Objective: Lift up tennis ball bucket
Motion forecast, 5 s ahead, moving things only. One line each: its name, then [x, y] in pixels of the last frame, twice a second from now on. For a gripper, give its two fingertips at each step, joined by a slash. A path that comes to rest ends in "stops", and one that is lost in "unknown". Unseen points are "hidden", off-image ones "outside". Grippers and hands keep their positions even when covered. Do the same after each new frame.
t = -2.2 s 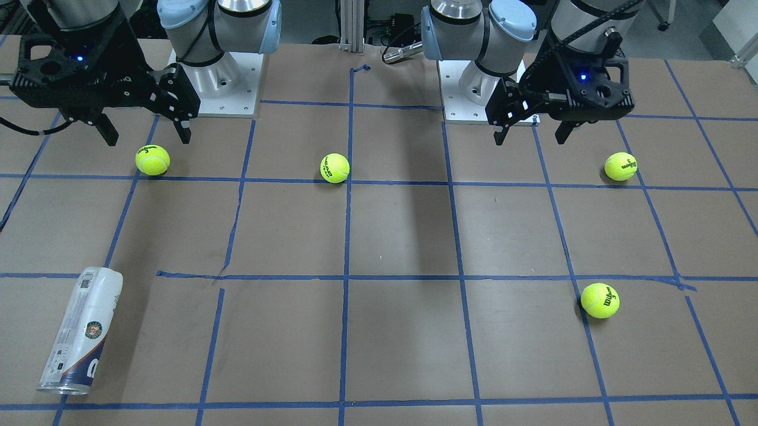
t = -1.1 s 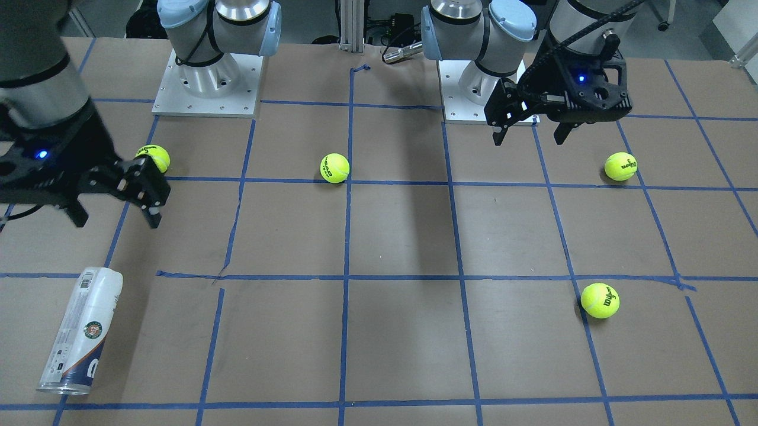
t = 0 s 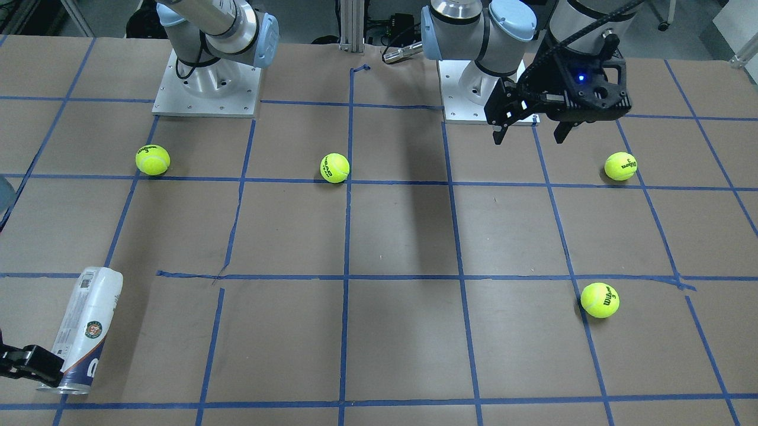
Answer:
clear tennis ball can with white label: [83, 330] [82, 330] [82, 329] [94, 321] [147, 293] [230, 294] [313, 296] [359, 288] [371, 282] [372, 284] [376, 288]
robot's left gripper: [551, 144]/[496, 145] [548, 145]/[494, 146] [547, 146]/[493, 147] [547, 146]/[493, 147] [547, 146]/[493, 147] [548, 146]/[494, 146] [549, 145]/[494, 146] [550, 147]/[495, 148] [550, 149]/[496, 150] [553, 150]/[499, 152] [557, 160]/[504, 163]
robot's right gripper: [63, 385]/[8, 383] [89, 391]/[39, 388] [93, 387]/[45, 385] [87, 382]/[43, 385] [188, 331]/[142, 350] [328, 297]/[302, 330] [382, 288]/[377, 322] [419, 261]/[422, 294] [421, 257]/[425, 289] [421, 256]/[423, 294] [412, 247]/[399, 287]

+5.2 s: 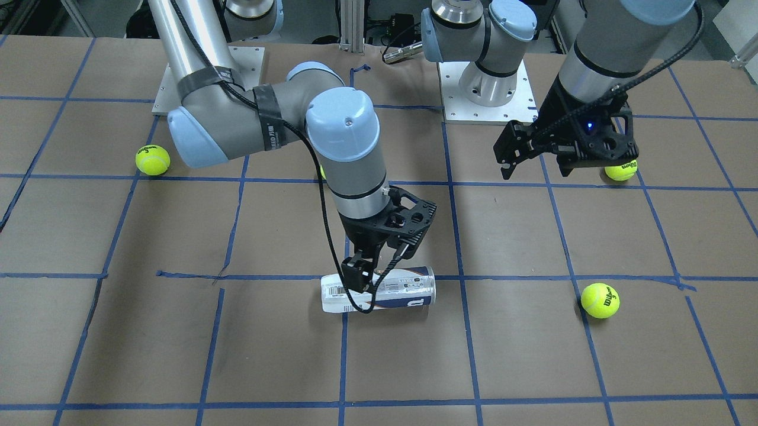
clear tennis ball can with white label: [378, 290] [378, 290] [378, 290] [378, 290] [378, 290] [378, 290] [379, 291] [426, 300] [443, 314] [455, 329] [457, 336]
robot's left gripper: [554, 179]/[502, 181] [511, 242]/[465, 240] [472, 288]/[432, 284] [447, 297]/[411, 294] [427, 291]/[394, 288] [421, 284]/[390, 281] [408, 284]/[396, 284] [426, 302]/[422, 303] [463, 316]/[462, 317] [459, 329]/[458, 329] [429, 326]/[428, 326]
robot's right gripper: [392, 248]/[370, 287] [328, 231]/[279, 263] [277, 230]/[217, 246] [271, 227]/[210, 237] [271, 224]/[210, 234] [268, 223]/[207, 230] [268, 224]/[206, 232] [262, 218]/[197, 225] [270, 206]/[204, 215] stops

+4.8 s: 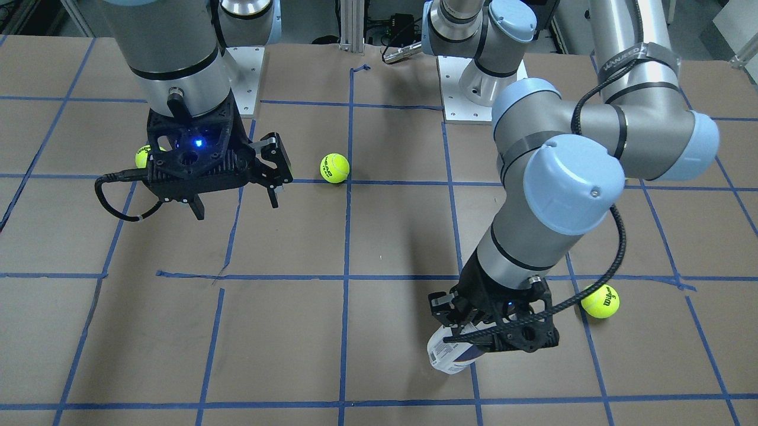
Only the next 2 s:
clear tennis ball can with white label: [462, 338] [447, 332] [434, 327] stops
robot's left gripper: [436, 329]/[435, 329] [424, 322]/[422, 322] [432, 312]/[408, 311] [461, 278]/[404, 276] [518, 235]/[456, 232]

